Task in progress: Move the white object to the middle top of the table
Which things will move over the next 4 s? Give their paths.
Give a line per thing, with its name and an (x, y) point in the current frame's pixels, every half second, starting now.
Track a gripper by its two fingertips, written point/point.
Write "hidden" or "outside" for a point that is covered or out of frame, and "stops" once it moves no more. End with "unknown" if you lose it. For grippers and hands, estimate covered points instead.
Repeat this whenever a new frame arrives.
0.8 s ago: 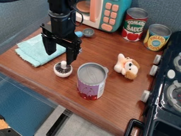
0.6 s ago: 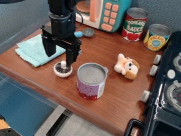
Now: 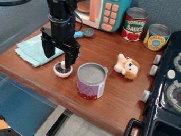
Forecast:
white toy mushroom: (63, 70) (63, 70) (62, 69) (60, 63) (81, 32) (98, 24) (111, 36) (115, 43) (115, 45)
black robot gripper: (49, 58)/(68, 68) (53, 64)/(66, 72) (56, 68)/(64, 73) (57, 63)/(62, 65) (77, 32)/(82, 33) (95, 24)/(100, 26) (107, 36)/(113, 38) (110, 42)/(118, 44) (106, 41)/(120, 45)

